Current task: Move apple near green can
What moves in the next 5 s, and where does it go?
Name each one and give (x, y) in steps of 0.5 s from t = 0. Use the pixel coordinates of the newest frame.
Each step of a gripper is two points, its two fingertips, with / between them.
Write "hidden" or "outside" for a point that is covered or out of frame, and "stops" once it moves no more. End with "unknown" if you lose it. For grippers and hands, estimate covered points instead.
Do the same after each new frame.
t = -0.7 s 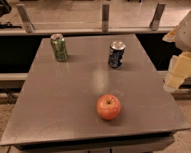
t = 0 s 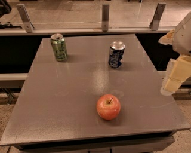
red apple: (108, 107) (108, 107) (108, 107) (108, 107) (108, 107) (108, 107) (107, 105) (105, 102) (96, 91) (85, 78) (77, 73)
robot gripper: (165, 94)/(159, 42) (147, 110)/(137, 54) (131, 123)/(119, 66) (125, 131)/(112, 75) (121, 135)/(108, 81) (117, 136)/(105, 85) (112, 129)/(104, 87) (108, 119)/(102, 87) (98, 105)/(95, 79) (85, 90)/(84, 68) (75, 84)/(77, 63)

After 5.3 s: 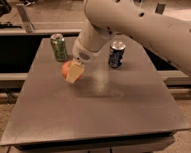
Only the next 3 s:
red apple: (72, 71) (72, 68) (73, 64) (73, 62) (72, 61) stops
robot gripper: (70, 81)/(73, 62) (70, 78)/(73, 59) (70, 74)/(74, 55) (70, 70)/(75, 54) (69, 69)/(74, 53) (67, 71)/(75, 50) (65, 74)/(76, 47)

